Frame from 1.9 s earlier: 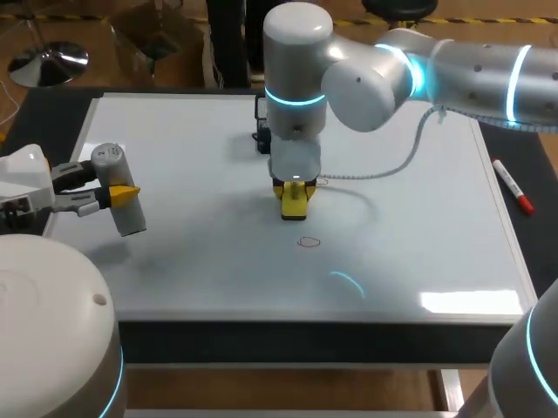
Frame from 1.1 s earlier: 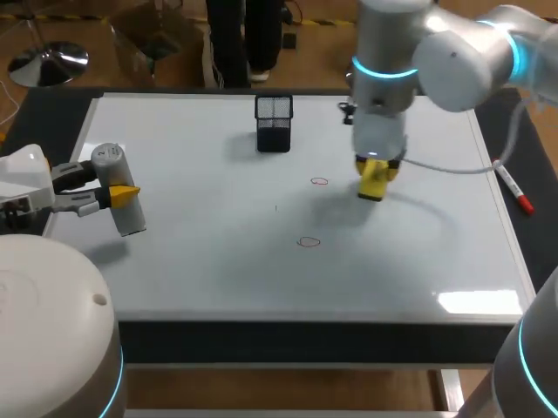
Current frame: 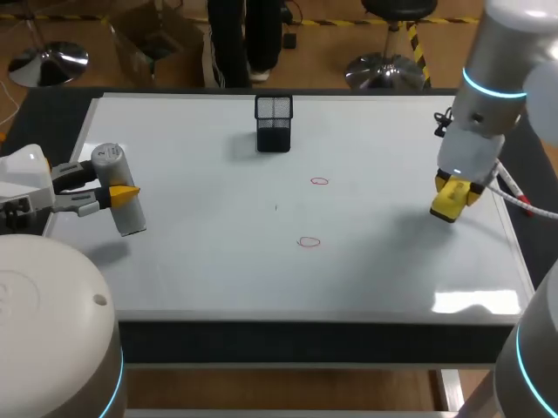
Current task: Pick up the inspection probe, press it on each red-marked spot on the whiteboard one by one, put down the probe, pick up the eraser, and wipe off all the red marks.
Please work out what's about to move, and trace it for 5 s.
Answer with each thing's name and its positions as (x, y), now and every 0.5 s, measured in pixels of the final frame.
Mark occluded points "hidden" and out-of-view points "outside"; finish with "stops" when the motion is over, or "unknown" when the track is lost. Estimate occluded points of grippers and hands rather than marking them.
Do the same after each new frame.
grey inspection probe: (119, 190) (119, 190) (158, 176) (196, 163) (234, 150) (284, 141) (316, 140) (324, 142) (323, 143) (321, 145) (322, 133)
robot's left gripper: (123, 175) (123, 175) (131, 174) (183, 157) (239, 137) (292, 127) (327, 129) (332, 128) (329, 132) stops

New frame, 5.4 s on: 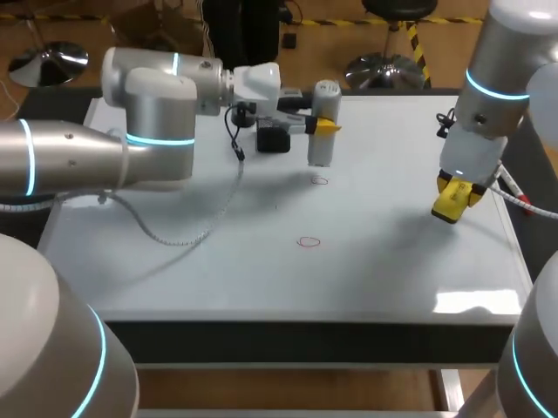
grey inspection probe: (323, 124) (320, 81) (320, 58) (321, 50) stops
yellow whiteboard eraser: (454, 199) (454, 199) (454, 199) (454, 199) (449, 197) (420, 192) (391, 186) (364, 182) (347, 181) (330, 180) (318, 179)
robot's left gripper: (331, 112) (328, 68) (328, 45) (329, 37) stops
robot's right gripper: (458, 196) (458, 196) (458, 196) (458, 196) (458, 196) (458, 196) (416, 180) (359, 178) (323, 172) (313, 173) (317, 178)

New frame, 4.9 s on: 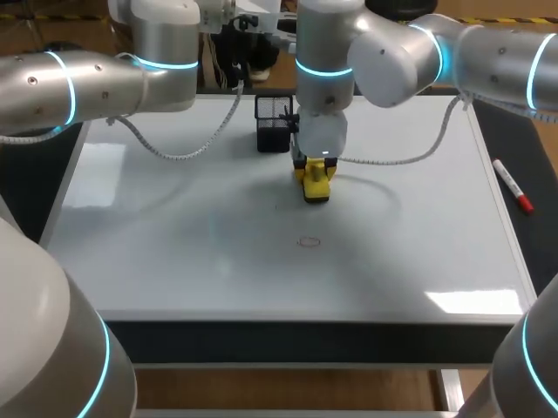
grey inspection probe: (323, 48) (323, 48) (323, 48) (323, 48) (323, 48) (323, 48) (323, 48) (322, 48) (315, 54) (301, 85) (296, 133)
yellow whiteboard eraser: (316, 179) (327, 179) (344, 179) (362, 174) (406, 172) (440, 181) (446, 183) stops
robot's left gripper: (330, 35) (330, 35) (330, 35) (330, 35) (330, 35) (330, 35) (330, 35) (330, 36) (322, 38) (308, 69) (304, 118)
robot's right gripper: (315, 177) (328, 178) (345, 178) (363, 171) (410, 169) (444, 178) (448, 179) stops

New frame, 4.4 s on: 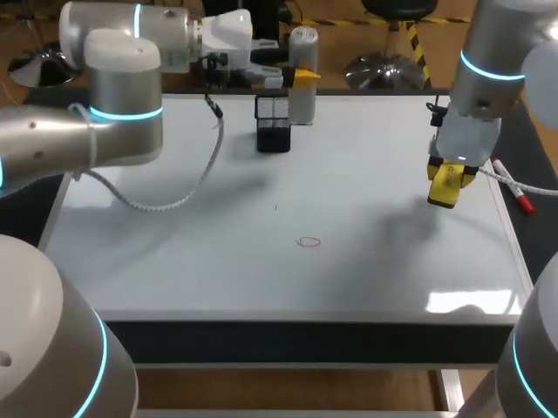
grey inspection probe: (303, 76) (297, 124) (294, 165) (298, 181) (303, 197) (305, 203) (306, 202) (305, 205) (279, 174) (249, 144) (220, 124)
robot's left gripper: (310, 62) (304, 107) (301, 156) (309, 177) (313, 191) (314, 194) (314, 192) (314, 195) (291, 167) (257, 134) (226, 113)

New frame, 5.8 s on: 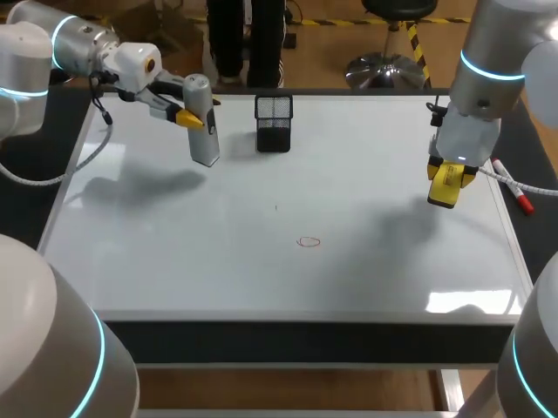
yellow whiteboard eraser: (446, 183) (446, 183) (412, 200) (361, 219) (318, 228) (293, 234) (291, 238) (301, 238) (315, 236) (330, 235) (337, 225)
robot's right gripper: (448, 179) (448, 179) (413, 196) (363, 216) (317, 222) (291, 230) (289, 236) (300, 236) (325, 236) (336, 236) (337, 220)

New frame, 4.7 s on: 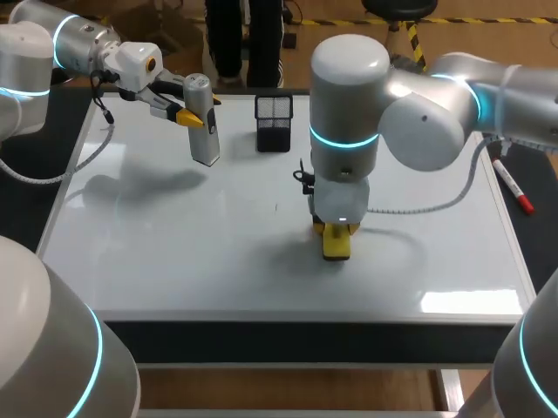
yellow whiteboard eraser: (336, 234) (339, 224) (342, 219) (344, 192) (345, 162) (344, 145) (342, 140) stops
robot's right gripper: (336, 231) (341, 219) (342, 220) (344, 188) (346, 156) (344, 141) (341, 138) (343, 137) (345, 136) (363, 133) (387, 120)

